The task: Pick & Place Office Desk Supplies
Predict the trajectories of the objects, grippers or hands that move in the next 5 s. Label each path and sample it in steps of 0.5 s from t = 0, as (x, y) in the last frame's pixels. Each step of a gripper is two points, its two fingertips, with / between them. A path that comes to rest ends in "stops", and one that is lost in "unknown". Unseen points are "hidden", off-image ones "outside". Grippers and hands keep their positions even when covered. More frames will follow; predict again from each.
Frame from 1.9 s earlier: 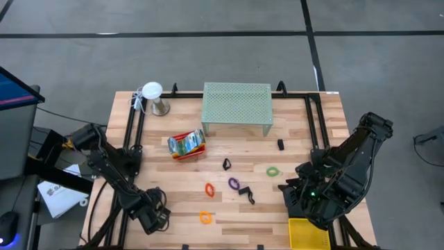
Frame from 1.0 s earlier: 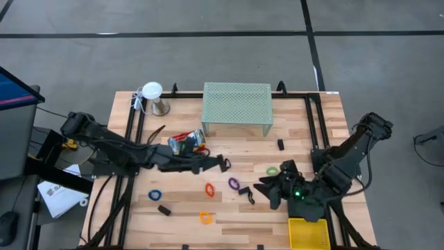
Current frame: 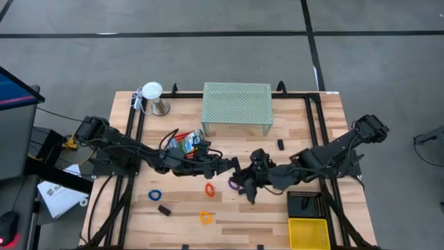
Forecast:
robot's left gripper: (239, 163)/(239, 163) (238, 164)/(238, 164) (238, 166)/(238, 166) (238, 166)/(238, 166) (238, 168)/(238, 168) (238, 168)/(238, 168) (238, 169)/(238, 169) (235, 185)/(234, 186) (217, 216)/(217, 220) (209, 203)/(211, 207) (201, 181)/(203, 184)
robot's right gripper: (230, 179)/(232, 175) (234, 183)/(235, 183) (233, 182)/(238, 176) (233, 179)/(235, 176) (235, 180)/(236, 179) (232, 181)/(237, 174) (235, 177)/(235, 176) (241, 176)/(241, 176) (268, 169)/(268, 169) (299, 187)/(299, 187) (296, 200)/(296, 200)

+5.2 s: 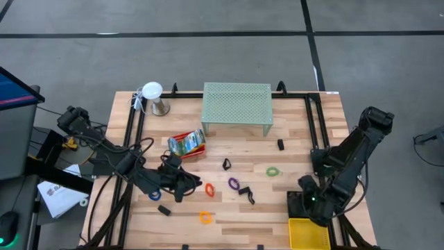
robot's left gripper: (200, 179)/(202, 182) (201, 177)/(203, 181) (201, 177)/(203, 181) (201, 177)/(202, 181) (201, 177)/(203, 181) (198, 181)/(200, 186) (167, 196)/(173, 200) (166, 213)/(176, 218) (165, 213)/(173, 216) (165, 211)/(168, 212) (186, 207)/(186, 207)
robot's right gripper: (296, 203)/(296, 203) (298, 206)/(299, 205) (294, 210)/(301, 208) (297, 209)/(300, 208) (295, 208)/(300, 206) (289, 207)/(297, 204) (276, 199)/(282, 196) (272, 199)/(278, 196) stops

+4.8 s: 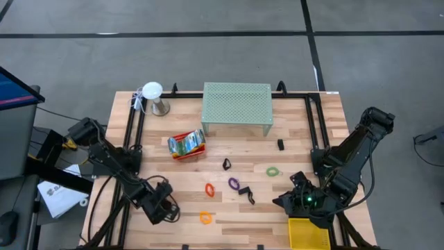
black hair band: hidden (207, 189) (218, 184) (227, 179) (225, 176) (224, 174) (224, 177) (228, 181) (238, 182) hidden hidden
robot's left gripper: (171, 210)/(171, 210) (203, 191)/(203, 191) (217, 176)/(217, 176) (224, 178)/(224, 178) (225, 173)/(225, 173) (225, 174)/(225, 174) (224, 177)/(224, 177) (218, 198)/(218, 199) (198, 215)/(198, 217) (197, 204)/(199, 206) (201, 199)/(203, 201)
robot's right gripper: (273, 201)/(279, 198) (268, 198)/(273, 195) (249, 180)/(254, 177) (236, 171)/(240, 168) (225, 172)/(228, 168) (226, 178)/(227, 174) (226, 177)/(227, 177) (226, 175)/(226, 175) (250, 185)/(250, 185) (298, 206)/(298, 206) (313, 203)/(313, 203)

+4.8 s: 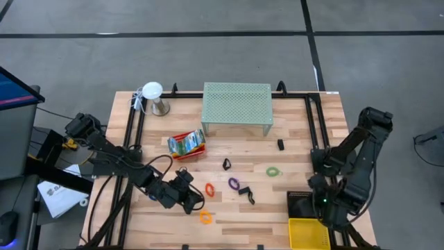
robot's left gripper: (201, 198)/(203, 201) (202, 198)/(204, 200) (203, 198)/(205, 200) (203, 198)/(205, 200) (203, 197)/(205, 199) (206, 192)/(208, 193) (206, 190)/(208, 192) (210, 186)/(212, 187) stops
robot's right gripper: (309, 201)/(309, 201) (314, 204)/(314, 204) (312, 206)/(318, 202) (310, 207)/(318, 202) (287, 181)/(295, 179) (278, 145)/(288, 143) (276, 145)/(286, 142) (276, 145)/(285, 143) (282, 146)/(282, 145) (275, 152)/(275, 152) (273, 167)/(273, 167)

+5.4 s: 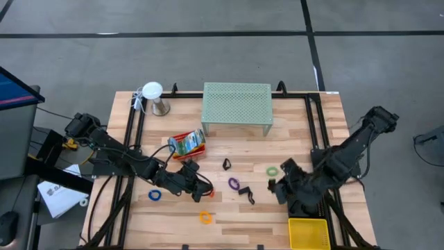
black hair band: (271, 184) (294, 201) hidden hidden hidden hidden (302, 203) stops
robot's right gripper: (268, 189)/(268, 189) (301, 208)/(301, 208) (310, 205)/(310, 205) (308, 207)/(311, 205) (306, 207)/(313, 204) (278, 198)/(284, 196) (245, 189)/(250, 187) (246, 204)/(252, 200) (248, 201)/(255, 197) (250, 197)/(255, 194) (253, 194)/(253, 194)

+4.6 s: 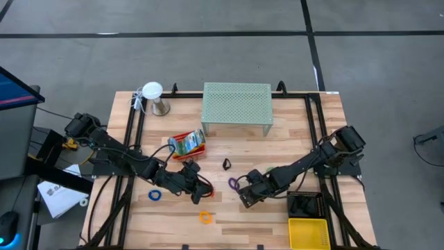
robot's right gripper: (251, 196)/(255, 194) (254, 196)/(254, 195) (258, 211)/(258, 210) (289, 205)/(289, 205) (305, 206)/(305, 206) (309, 207)/(309, 207) (308, 209)/(312, 206) (305, 206)/(312, 202) (276, 202)/(283, 200) (249, 187)/(257, 182) (244, 190)/(251, 186)

